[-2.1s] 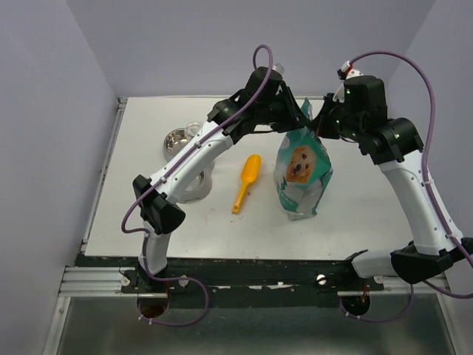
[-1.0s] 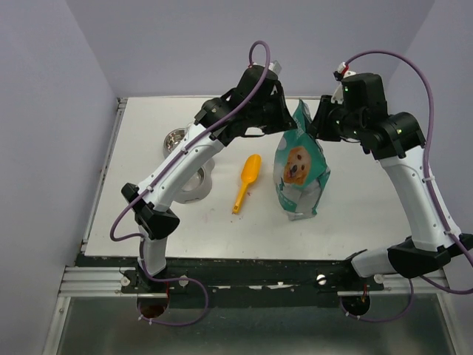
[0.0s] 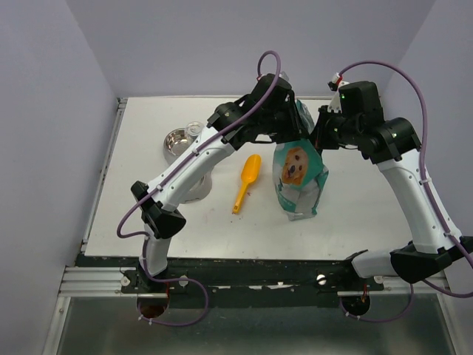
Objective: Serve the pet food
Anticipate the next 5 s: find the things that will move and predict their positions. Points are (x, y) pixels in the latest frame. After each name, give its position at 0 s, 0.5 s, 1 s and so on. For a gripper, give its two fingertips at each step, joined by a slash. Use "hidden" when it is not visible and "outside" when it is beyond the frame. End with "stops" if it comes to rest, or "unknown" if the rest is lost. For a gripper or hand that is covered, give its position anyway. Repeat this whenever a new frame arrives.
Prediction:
teal pet food bag: (300, 167) (300, 167) (302, 168) (304, 170) (310, 176) (318, 182) (321, 189) (325, 195) (328, 194) (329, 189) (330, 184)
robot's left gripper: (301, 137)/(308, 135) (302, 137)/(308, 136) (303, 138)/(303, 138) (296, 140)/(296, 140) (322, 133)/(322, 133) (268, 186)/(271, 187) (256, 189)/(265, 191) (269, 204)/(277, 202) (305, 226)/(313, 220) (324, 196)/(329, 188) (280, 169)/(291, 163)
robot's right gripper: (307, 141)/(307, 141) (307, 141)/(307, 141) (303, 133)/(308, 133) (320, 128)/(320, 128) (372, 118)/(372, 118) (286, 159)/(286, 159) (293, 178)/(293, 178) (304, 189)/(304, 189) (313, 187)/(313, 187) (317, 173)/(317, 173) (307, 166)/(307, 166)

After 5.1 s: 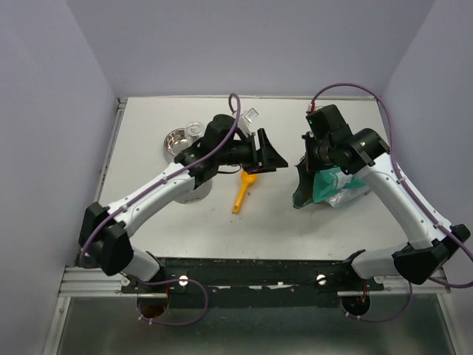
robot's left gripper: (276, 168)/(287, 164) (284, 180)/(298, 180) (299, 174)/(304, 174) (302, 177)/(302, 177) (299, 175)/(299, 175) (282, 175)/(282, 175) (237, 167)/(252, 168) (231, 185)/(247, 185) (239, 187)/(249, 188) (241, 188)/(245, 189) (235, 195)/(251, 199)
robot's right gripper: (307, 165)/(307, 165) (304, 160)/(304, 160) (310, 159)/(310, 159) (311, 163)/(315, 163) (318, 163)/(318, 163) (314, 163)/(314, 163) (318, 164)/(318, 164) (318, 165)/(318, 165) (322, 167)/(322, 167) (322, 170)/(322, 170) (327, 177)/(327, 177)

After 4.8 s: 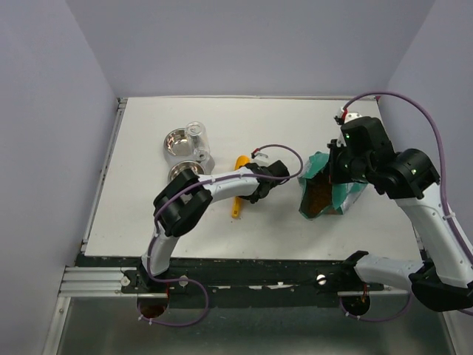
teal pet food bag: (331, 186) (329, 191) (329, 192) (328, 192) (326, 191) (326, 185) (322, 177) (310, 174) (311, 178) (311, 182) (311, 183)
yellow plastic scoop: (240, 182) (247, 183) (249, 185) (248, 184) (249, 185) (249, 190) (242, 181) (241, 196) (251, 193) (260, 186) (286, 181)
robot's left gripper: (234, 192)/(244, 195) (232, 206)/(255, 210) (244, 198)/(260, 202) (244, 196)/(257, 198) (247, 197)/(256, 199) (249, 203)/(254, 204) (231, 197)/(235, 197) (226, 215)/(229, 213) (241, 205)/(245, 201) (255, 195)/(259, 191) (277, 193)/(280, 189)
robot's right gripper: (324, 172)/(324, 172) (326, 179)/(326, 179) (325, 179)/(325, 179) (319, 178)/(319, 178) (315, 177)/(315, 177) (317, 167)/(317, 167) (313, 147)/(313, 147) (292, 144)/(292, 144) (287, 158)/(287, 158) (286, 163)/(286, 163) (285, 164)/(285, 164)

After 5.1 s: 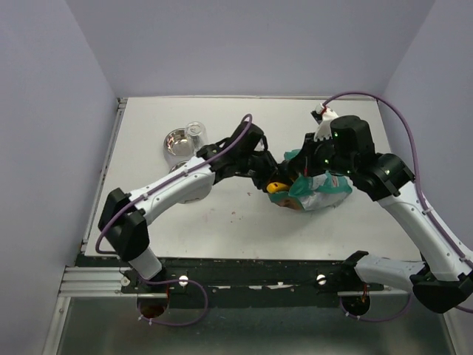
teal pet food bag: (311, 183) (325, 180) (326, 179) (328, 178) (327, 179) (318, 181) (331, 185) (332, 183) stops
yellow plastic scoop: (293, 180) (306, 183) (301, 184) (295, 184) (293, 183) (280, 177) (304, 184) (301, 186) (299, 185) (302, 181) (300, 181)
robot's left gripper: (289, 190)/(293, 186) (307, 189)/(310, 187) (295, 196)/(297, 195) (284, 196)/(285, 195) (282, 193)/(284, 191) (274, 182)/(278, 179) (305, 191)/(308, 189) (296, 195)/(297, 193) (289, 194)/(290, 192) (293, 188)/(294, 186) (291, 188)/(292, 186)
robot's right gripper: (290, 163)/(290, 163) (313, 169)/(313, 169) (324, 165)/(324, 165) (327, 160)/(327, 160) (315, 164)/(315, 164) (287, 162)/(287, 162) (309, 175)/(309, 175) (322, 168)/(322, 168) (324, 164)/(324, 164) (325, 161)/(325, 161) (327, 161)/(327, 161)

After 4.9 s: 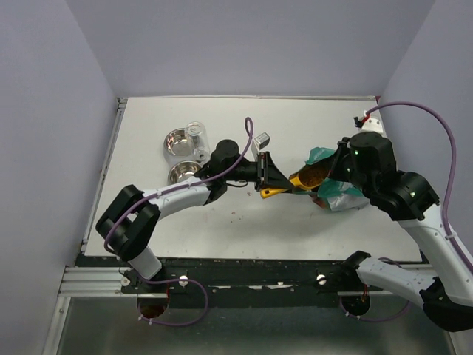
yellow plastic scoop: (301, 181) (299, 179) (296, 180) (293, 180) (294, 179) (295, 178) (295, 177) (293, 179) (291, 180) (288, 180) (285, 181)
robot's left gripper: (292, 187)/(294, 185) (287, 186)/(288, 185) (282, 187)/(283, 186) (275, 191)/(276, 189) (281, 186)/(282, 183) (283, 186)/(284, 183) (279, 188)/(281, 186) (279, 189)/(281, 186) (278, 188)/(279, 186) (275, 189)/(276, 186) (271, 190)/(272, 188)

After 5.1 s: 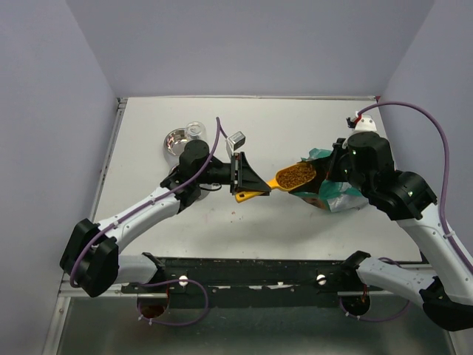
yellow plastic scoop: (285, 181) (282, 183) (267, 185) (241, 180) (217, 180) (200, 181) (188, 185) (184, 190) (181, 187) (182, 184) (183, 182)
robot's left gripper: (270, 191)/(271, 189) (267, 194)/(268, 192) (252, 198)/(252, 197) (232, 195)/(232, 193) (213, 195)/(214, 193) (199, 195)/(200, 194) (189, 197)/(189, 195) (185, 201)/(186, 198) (179, 196)/(180, 192) (174, 193)/(175, 188) (177, 184)/(180, 180)
robot's right gripper: (324, 161)/(324, 161) (324, 162)/(324, 162) (324, 162)/(324, 162) (323, 162)/(323, 162) (319, 165)/(319, 165) (316, 167)/(316, 167) (315, 167)/(315, 167) stops

